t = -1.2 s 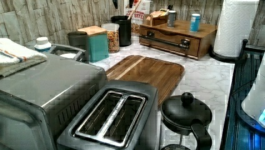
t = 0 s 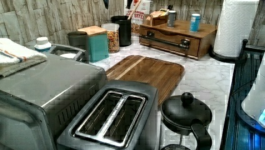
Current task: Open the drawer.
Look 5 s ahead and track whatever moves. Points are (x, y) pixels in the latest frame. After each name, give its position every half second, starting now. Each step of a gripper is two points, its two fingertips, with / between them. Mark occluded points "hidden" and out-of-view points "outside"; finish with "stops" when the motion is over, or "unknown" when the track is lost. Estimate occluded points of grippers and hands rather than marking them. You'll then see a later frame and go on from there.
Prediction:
black robot gripper: (107, 9)/(129, 9) (121, 16)/(140, 15) (130, 19)/(146, 17) (136, 23)/(149, 20) (141, 26)/(153, 21) (146, 27)/(158, 21) (150, 30)/(162, 24) (153, 37)/(165, 30) (153, 40)/(165, 33) (154, 45)/(166, 38) (154, 49)/(166, 42)

